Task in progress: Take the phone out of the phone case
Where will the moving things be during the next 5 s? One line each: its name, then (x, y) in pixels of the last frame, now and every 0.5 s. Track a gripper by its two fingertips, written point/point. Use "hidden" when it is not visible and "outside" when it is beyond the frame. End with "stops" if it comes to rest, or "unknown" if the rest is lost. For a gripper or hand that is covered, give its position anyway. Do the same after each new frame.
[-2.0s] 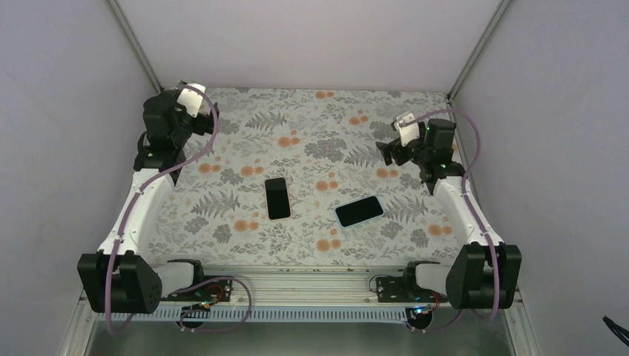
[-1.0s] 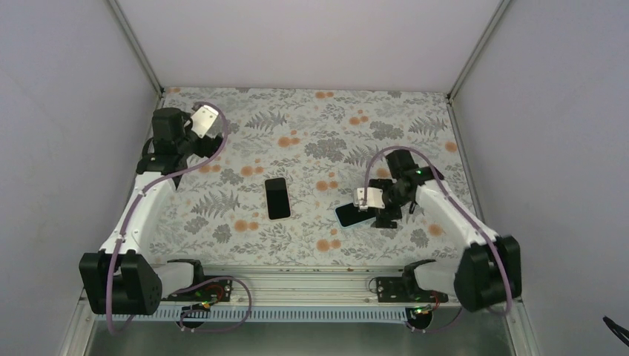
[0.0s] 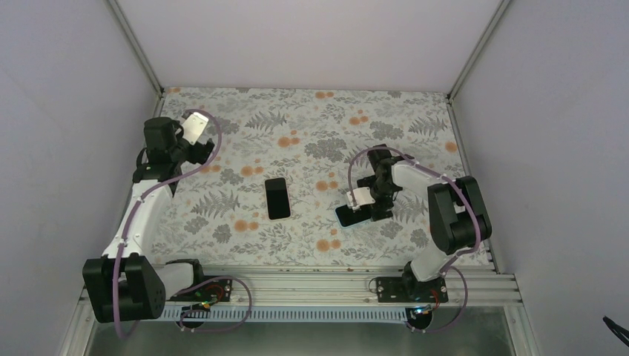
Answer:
black phone: (359, 211) (355, 208) (330, 162) (305, 127) (288, 116) (283, 117) (281, 138) (289, 147) (295, 154) stops
light blue phone case: (359, 211) (355, 208) (330, 162) (305, 127) (288, 116) (283, 117) (281, 137) (289, 146) (295, 153) stops
robot's left gripper: (179, 122)/(209, 140) (204, 119)/(227, 140) (246, 99)/(259, 109) (267, 115)/(278, 117) (275, 119)/(283, 120) (278, 119)/(279, 119) (272, 134)/(273, 136) (281, 145)/(281, 148) (289, 151)/(290, 154) (290, 153)/(290, 156) (289, 156)/(289, 159)
robot's right gripper: (373, 220)/(362, 194) (368, 217)/(361, 197) (337, 175)/(339, 152) (308, 139)/(315, 117) (293, 130)/(301, 108) (290, 139)/(300, 109) (325, 153)/(326, 124) (321, 174)/(319, 148) stops

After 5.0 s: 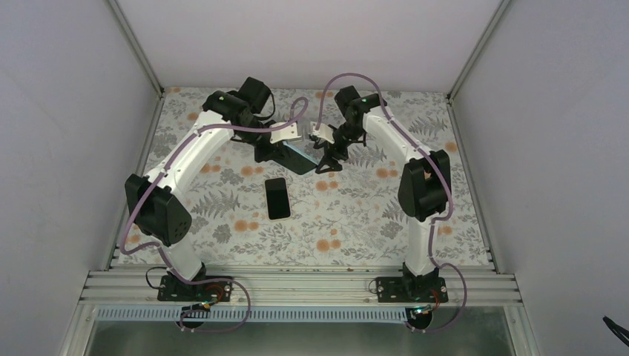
robot's right gripper: (318, 172)/(317, 148) (318, 158)/(319, 134) (333, 153)/(337, 129) (326, 169)/(327, 142) (322, 162)/(325, 135) (324, 160)/(327, 133) (326, 159)/(330, 132) (325, 159)/(329, 133) (324, 159)/(327, 133) stops

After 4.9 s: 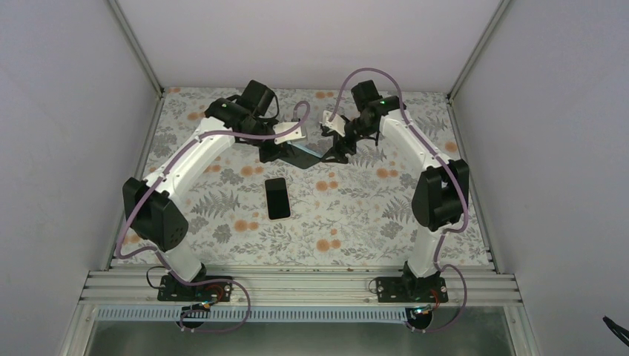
black phone: (300, 155) (299, 154) (299, 152) (299, 155) (298, 153) (297, 149) (297, 143) (300, 144) (300, 143) (295, 135) (298, 104)
light blue phone case: (300, 154) (299, 153) (299, 151) (299, 154) (298, 152) (297, 148) (297, 142) (300, 143) (300, 142) (295, 135) (298, 104)
robot's left gripper: (292, 153)/(293, 156) (292, 150)/(292, 153) (292, 151)/(292, 154) (291, 152)/(292, 155) (291, 152)/(292, 155) (290, 149)/(290, 152) (292, 140)/(293, 143) (297, 142)/(297, 144) (295, 138)/(295, 141) (296, 115)/(301, 136) (272, 64)/(289, 101)
robot's right gripper: (322, 160)/(324, 136) (321, 160)/(323, 135) (322, 161)/(323, 138) (323, 164)/(324, 140) (322, 161)/(323, 137) (320, 154)/(323, 130) (317, 144)/(321, 120) (313, 151)/(310, 126) (303, 144)/(302, 140) (298, 144)/(298, 142) (307, 112)/(308, 111)

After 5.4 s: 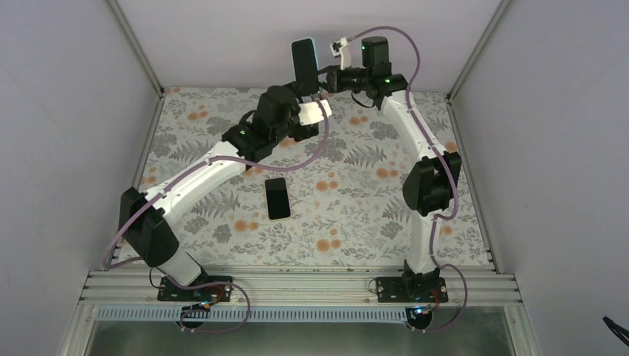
black phone: (306, 67) (309, 56) (310, 56) (310, 56) (312, 57) (315, 59) (314, 62) (296, 85) (245, 146) (236, 173) (243, 180)
light blue phone case: (306, 67) (309, 56) (310, 56) (310, 56) (312, 57) (316, 59) (327, 62) (348, 83) (352, 145) (356, 165) (359, 169)
robot's left gripper: (301, 84)/(316, 117) (304, 58)/(326, 89) (301, 60)/(323, 87) (297, 62)/(318, 86) (299, 68)/(315, 81) (308, 73)/(313, 76) (312, 81)/(313, 82) (289, 94)/(290, 95) (238, 154)/(239, 156) (230, 178)/(232, 185) (256, 170)/(260, 195)
robot's right gripper: (311, 77)/(312, 77) (313, 68)/(314, 68) (313, 69)/(314, 69) (313, 70)/(314, 70) (311, 74)/(312, 74) (315, 72)/(316, 72) (318, 77)/(319, 77) (369, 91)/(370, 91) (359, 157)/(360, 157) (359, 174)/(362, 174) (385, 161)/(409, 146)

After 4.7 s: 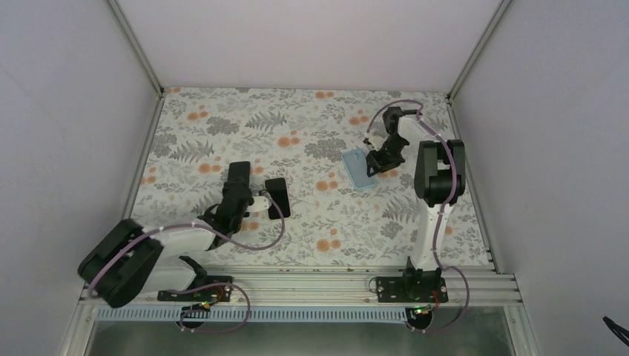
black phone in a cream case: (277, 198) (277, 198) (277, 198) (277, 198) (286, 196) (292, 192) (292, 191) (294, 192) (297, 184) (293, 168) (291, 184)
robot's left gripper: (240, 177)/(242, 193) (251, 158)/(259, 186) (168, 96)/(201, 114) (160, 105)/(195, 120) (163, 110)/(197, 125) (168, 114)/(201, 129) (174, 118)/(205, 134) (192, 130)/(219, 146) (240, 140)/(252, 148) (262, 147)/(268, 147) (269, 153)/(275, 151)
robot's right gripper: (369, 176)/(381, 172) (364, 149)/(388, 131) (281, 187)/(298, 168) (260, 215)/(270, 187) (287, 207)/(299, 180) (299, 204)/(312, 179) (297, 208)/(309, 184) (298, 207)/(307, 187) (304, 191)/(315, 170) (292, 177)/(304, 155) (285, 169)/(296, 150)

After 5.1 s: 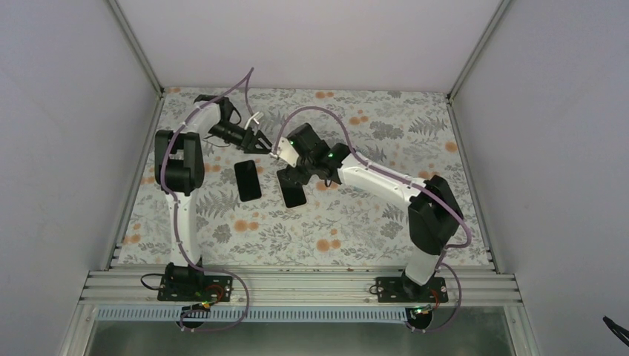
black phone in a cream case: (291, 187) (291, 187) (287, 191) (298, 185) (301, 184) (301, 184) (305, 182) (292, 175) (276, 171) (270, 170) (268, 168)
robot's left gripper: (268, 152)/(274, 150) (245, 129)/(255, 130) (236, 132)/(246, 132) (235, 135)/(245, 135) (237, 140)/(246, 139) (238, 145)/(246, 144) (248, 154)/(257, 153) (261, 159)/(269, 157) (264, 159)/(269, 156) stops
robot's right gripper: (286, 175)/(298, 153) (286, 203)/(301, 177) (280, 201)/(293, 176) (299, 195)/(315, 172) (302, 199)/(317, 176) (302, 199)/(315, 180) (307, 193)/(319, 176) (295, 186)/(307, 167) (277, 176)/(289, 156) (274, 180)/(285, 160) (274, 179)/(285, 160)

